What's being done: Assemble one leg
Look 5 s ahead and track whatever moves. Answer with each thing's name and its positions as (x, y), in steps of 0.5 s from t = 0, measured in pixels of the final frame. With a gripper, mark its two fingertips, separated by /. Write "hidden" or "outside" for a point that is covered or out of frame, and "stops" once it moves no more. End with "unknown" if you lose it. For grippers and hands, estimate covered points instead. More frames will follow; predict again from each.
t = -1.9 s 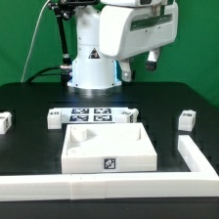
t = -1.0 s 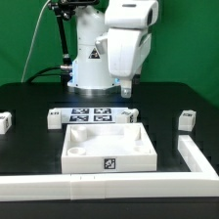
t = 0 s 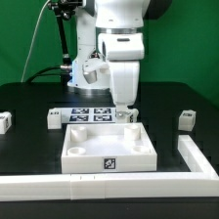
white square tabletop: (108, 148) (108, 148) (108, 148) (108, 148) (108, 148) (108, 148) (118, 153) (133, 156) (142, 158) (143, 159) (143, 159)
gripper: (120, 117)/(116, 106) (119, 118)/(115, 107) (112, 135)/(109, 122) (109, 138)/(107, 125) (108, 132)/(108, 131) (108, 132)/(108, 131) (116, 136)/(116, 135) (132, 140)/(132, 139) (140, 142)/(140, 140) (140, 142)/(140, 141) (141, 147)/(137, 136)

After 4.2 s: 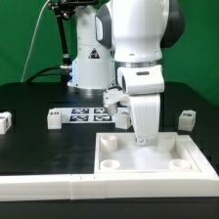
gripper: (140, 142)/(140, 141) (140, 144)/(139, 139) (141, 148)/(137, 135) (141, 144)/(138, 131) (142, 128)/(141, 117) (134, 128)/(146, 118) (139, 125)/(164, 118) (150, 122)/(182, 119) (154, 120)/(185, 121) (170, 117)/(199, 118) (166, 117)/(195, 118)

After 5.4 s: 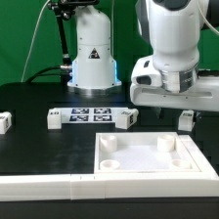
white table leg: (187, 120) (186, 119) (186, 118) (187, 118) (187, 118) (187, 118) (187, 118) (185, 118) (184, 116) (184, 104) (182, 100)
gripper: (165, 118)/(193, 120) (165, 112)/(194, 115) (170, 114)/(198, 117) (173, 113)/(201, 114) (172, 115)/(200, 115) (174, 118)/(201, 115) (177, 117)/(197, 116) (181, 117)/(193, 116) (181, 117)/(193, 116) (180, 97)/(192, 97) (181, 101)/(194, 101)

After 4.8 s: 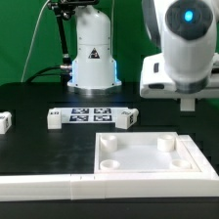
white table leg: (186, 101) (176, 100) (169, 95) (170, 98) (165, 93) (161, 98) (162, 108) (166, 116) (171, 122) (176, 129) (177, 133)
gripper: (181, 101)/(193, 101) (169, 106)/(182, 105) (163, 99)/(176, 98) (165, 101)/(179, 99) (157, 97)/(172, 95) (157, 97)/(171, 95) (153, 116)/(169, 113) (151, 118)/(167, 115) (154, 120)/(171, 118) (167, 132)/(185, 130) (167, 138)/(185, 136)

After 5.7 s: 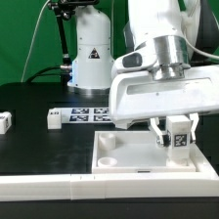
gripper: (167, 145)/(185, 143) (163, 149)/(187, 146) (156, 150)/(194, 145) (157, 143)/(196, 139) (155, 138)/(195, 133) (159, 140)/(198, 133) (160, 140)/(200, 132) (170, 138)/(188, 135) (171, 138)/(189, 135) (171, 136)/(187, 137) (173, 135)/(186, 138)

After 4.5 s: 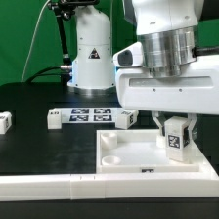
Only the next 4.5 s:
gripper: (171, 136)/(187, 137) (173, 135)/(186, 138) (164, 135)/(204, 137) (162, 135)/(202, 131) (166, 134)/(199, 129) (173, 133)/(190, 130) (171, 132)/(190, 133) (172, 130)/(188, 134) (166, 129)/(196, 135) (163, 131)/(204, 130)

